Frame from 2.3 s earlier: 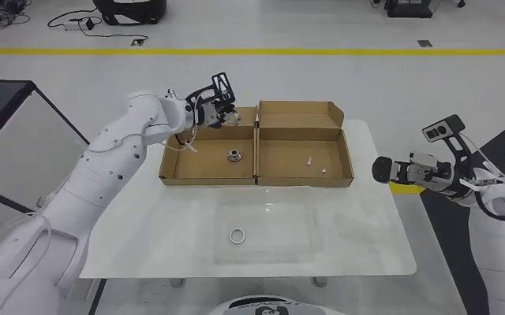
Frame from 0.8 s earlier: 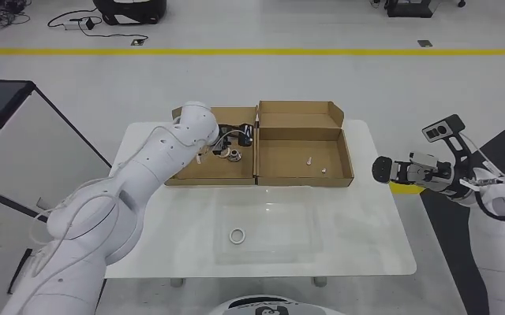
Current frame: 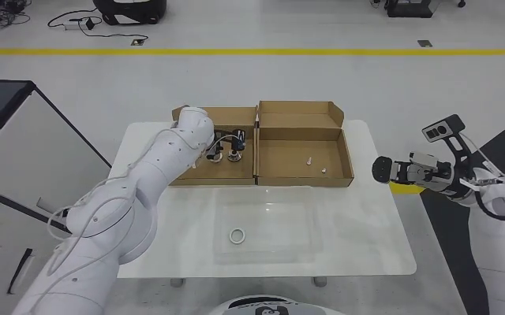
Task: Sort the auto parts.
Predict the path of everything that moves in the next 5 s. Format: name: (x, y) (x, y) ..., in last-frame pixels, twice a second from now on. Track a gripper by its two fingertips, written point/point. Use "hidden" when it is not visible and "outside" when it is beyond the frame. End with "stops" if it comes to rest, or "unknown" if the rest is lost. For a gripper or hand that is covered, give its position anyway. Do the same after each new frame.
robot's left gripper: (216, 151)/(216, 152) (216, 154)/(215, 155) (219, 132)/(216, 167) (228, 117)/(223, 155) (254, 118)/(244, 160) (267, 133)/(252, 178) (271, 158)/(253, 205) (266, 178)/(246, 225) (263, 190)/(242, 236) (260, 198)/(242, 235) (255, 202)/(238, 236)

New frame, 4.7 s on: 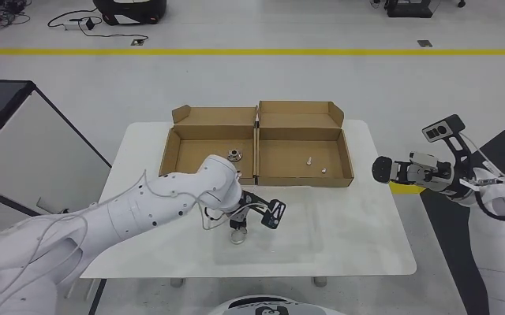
white ring: (238, 235) (238, 235) (238, 235) (238, 235) (240, 234) (239, 233) (239, 232) (239, 231) (240, 229) (243, 226) (250, 221)
robot's left gripper: (258, 201)/(242, 235) (253, 203)/(236, 236) (251, 210)/(237, 237) (249, 212)/(237, 236) (251, 211)/(240, 232) (248, 213)/(238, 232) (248, 213)/(239, 231) (247, 215)/(238, 232) (246, 215)/(238, 230) (242, 223)/(241, 224) (255, 215)/(255, 216)

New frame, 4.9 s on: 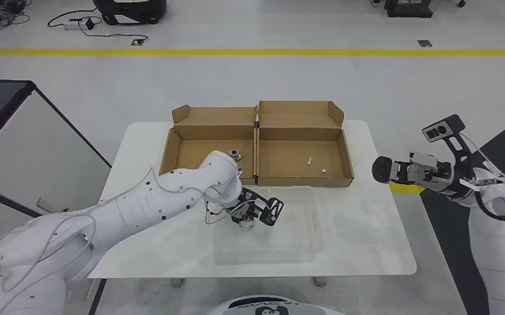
white ring: (246, 223) (267, 213) (267, 179) (276, 169) (282, 167) (269, 149) (245, 130) (211, 124) (185, 123) (186, 138) (166, 138)
robot's left gripper: (250, 217)/(250, 218) (271, 205)/(270, 206) (272, 171)/(271, 172) (281, 160)/(281, 161) (288, 158)/(288, 159) (273, 141)/(273, 142) (251, 116)/(251, 117) (225, 101)/(225, 102) (181, 102)/(180, 103) (208, 131)/(208, 133) (156, 110)/(155, 111)

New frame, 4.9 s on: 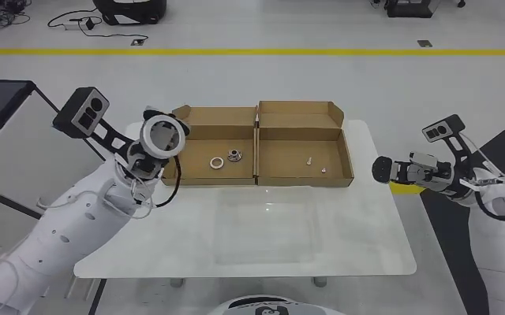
white ring: (163, 136) (176, 145) (161, 138) (160, 133) (185, 129) (213, 120) (241, 111) (226, 124) (210, 137) (202, 149) (194, 156)
robot's left gripper: (173, 119)/(172, 121) (174, 122)/(173, 123) (166, 117)/(165, 118) (162, 115)/(161, 117) (193, 120)/(193, 121) (237, 90)/(237, 91) (241, 106)/(241, 107) (222, 121)/(223, 122) (209, 133)/(209, 133) (200, 145)/(200, 146) (192, 151)/(192, 151)

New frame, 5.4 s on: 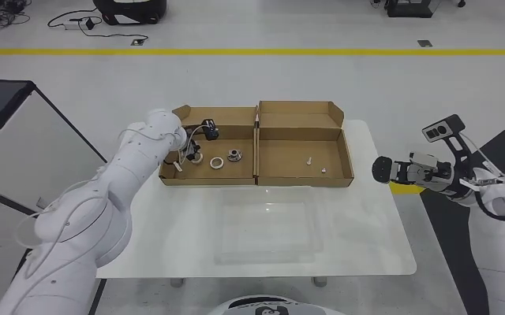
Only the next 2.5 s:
robot's left gripper: (194, 153)/(194, 153) (194, 152)/(196, 159) (190, 133)/(199, 162) (202, 115)/(211, 152) (235, 104)/(245, 144) (250, 102)/(257, 152)

